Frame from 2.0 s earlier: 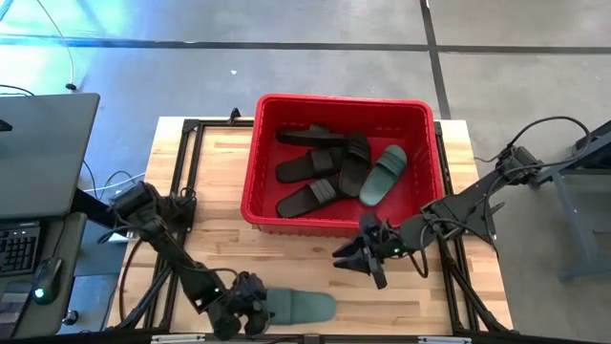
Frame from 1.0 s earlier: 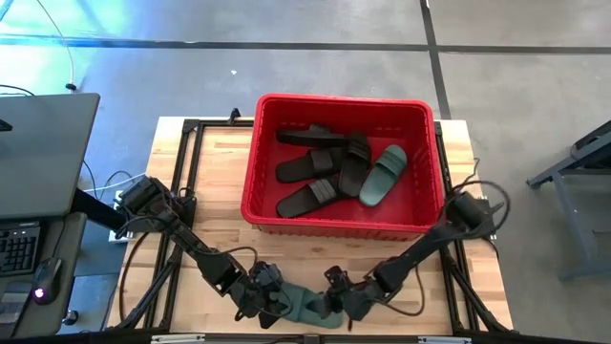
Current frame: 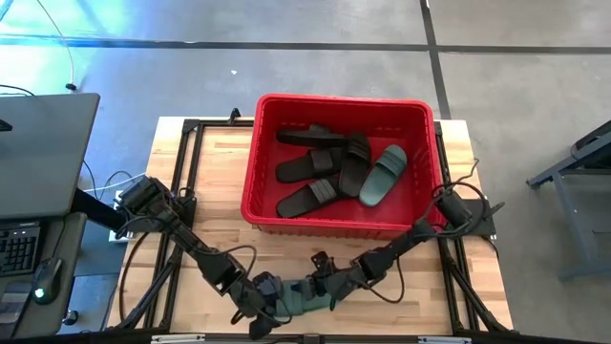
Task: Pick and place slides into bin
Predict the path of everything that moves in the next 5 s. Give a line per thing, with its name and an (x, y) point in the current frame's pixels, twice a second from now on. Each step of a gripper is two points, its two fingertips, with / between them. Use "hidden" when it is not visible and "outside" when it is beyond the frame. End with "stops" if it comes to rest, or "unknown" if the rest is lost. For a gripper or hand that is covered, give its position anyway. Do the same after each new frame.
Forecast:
green slide sandal: (302, 297) (312, 302) (325, 290) (349, 234) (365, 186) (358, 185) (352, 186) (350, 193) stops
left gripper: (282, 297)/(279, 307) (287, 299)/(284, 315) (298, 288)/(293, 315) (293, 259)/(287, 291) (280, 225)/(274, 257) (272, 191)/(268, 223) (266, 162)/(262, 194) (264, 159)/(260, 190) (259, 158)/(255, 189) (243, 151)/(240, 181) (223, 136)/(219, 166)
right gripper: (291, 287)/(301, 295) (302, 299)/(310, 306) (314, 294)/(320, 301) (334, 239)/(339, 246) (348, 189)/(353, 196) (341, 183)/(346, 191) (336, 179)/(341, 187) (336, 183)/(340, 192) (340, 184)/(345, 194) (350, 186)/(353, 196) (357, 175)/(357, 185)

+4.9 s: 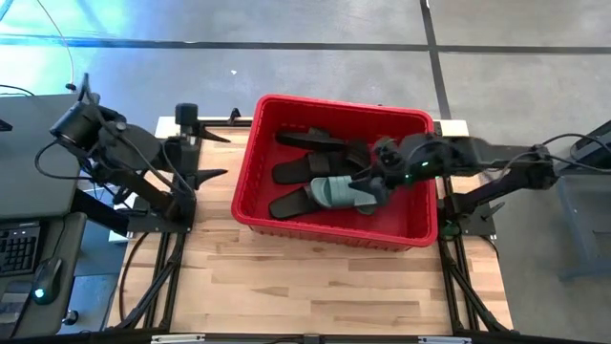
left gripper: (231, 141)/(228, 171) (191, 115)/(183, 147) (193, 130)/(187, 159) (195, 146)/(191, 171) (196, 155)/(194, 179) (196, 155)/(194, 179) (201, 158)/(200, 181) (219, 174)/(218, 196) (231, 193)/(226, 215) (233, 198)/(230, 220) (235, 201)/(232, 223)
right gripper: (351, 176)/(348, 185) (382, 171)/(392, 184) (398, 178)/(407, 191) (413, 184)/(423, 198) (422, 190)/(430, 204) (417, 195)/(427, 208) (415, 196)/(425, 208) (414, 196)/(423, 209) (408, 200)/(417, 212) (403, 203)/(411, 214) (402, 204)/(411, 214)

